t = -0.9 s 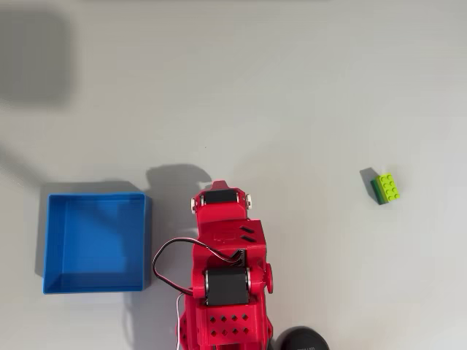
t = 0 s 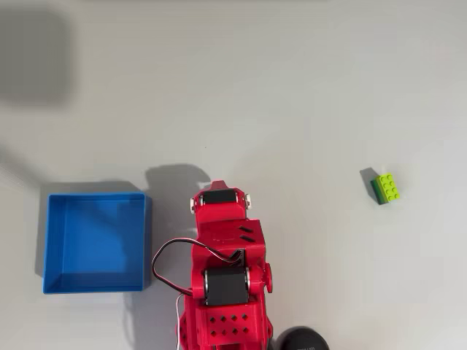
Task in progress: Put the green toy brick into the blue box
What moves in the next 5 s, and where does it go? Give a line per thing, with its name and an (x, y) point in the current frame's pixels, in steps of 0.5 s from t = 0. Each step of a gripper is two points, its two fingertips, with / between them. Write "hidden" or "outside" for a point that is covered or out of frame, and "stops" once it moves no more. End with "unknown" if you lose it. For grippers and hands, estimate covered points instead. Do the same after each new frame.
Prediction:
red robot gripper: (218, 182)/(219, 187) (221, 180)/(222, 187) (248, 183)/(246, 193) (313, 184)/(302, 202) (380, 179)/(358, 202) (406, 174)/(374, 203) (409, 172)/(377, 199) (399, 178)/(375, 197) (390, 184)/(376, 193) (381, 179)/(367, 189) (312, 155)/(305, 169)

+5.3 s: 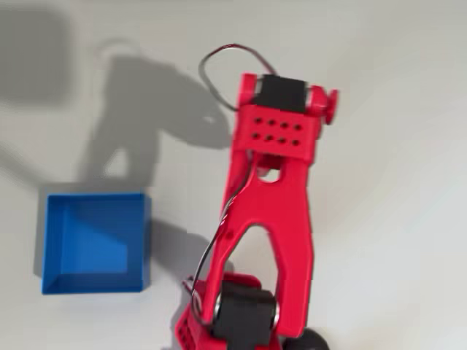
red robot gripper: (271, 141)/(269, 157) (168, 175)/(175, 188) (100, 204)/(113, 215) (85, 227)/(99, 236) (79, 220)/(103, 236) (130, 187)/(146, 202) (181, 154)/(188, 169) (222, 134)/(222, 148) (220, 172)/(221, 181) (219, 182)/(220, 188) (219, 184)/(220, 189)

